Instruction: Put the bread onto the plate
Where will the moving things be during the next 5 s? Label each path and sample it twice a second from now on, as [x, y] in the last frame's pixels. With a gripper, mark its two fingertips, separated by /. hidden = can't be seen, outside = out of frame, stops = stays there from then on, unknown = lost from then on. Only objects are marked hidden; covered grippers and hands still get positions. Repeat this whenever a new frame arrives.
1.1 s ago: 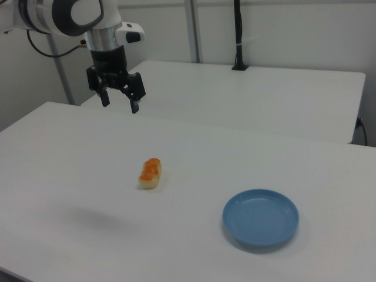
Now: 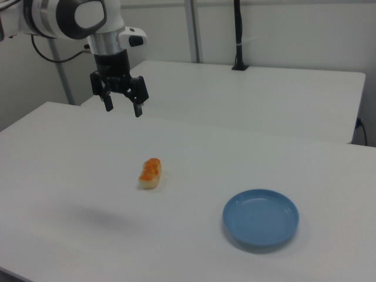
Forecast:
orange-topped bread: [150, 173] [150, 173] [150, 173] [150, 173] [150, 173] [150, 173] [180, 164] [212, 180] [243, 206] [263, 221] [267, 222]
gripper: [138, 115]/[111, 111] [143, 122]/[115, 120] [147, 136]/[121, 135] [155, 154]/[131, 153] [159, 167]/[136, 166] [155, 176]/[142, 175] [177, 162]/[172, 162] [231, 185]/[225, 184] [266, 217]/[260, 216] [277, 222]/[258, 217] [257, 179]/[231, 167]

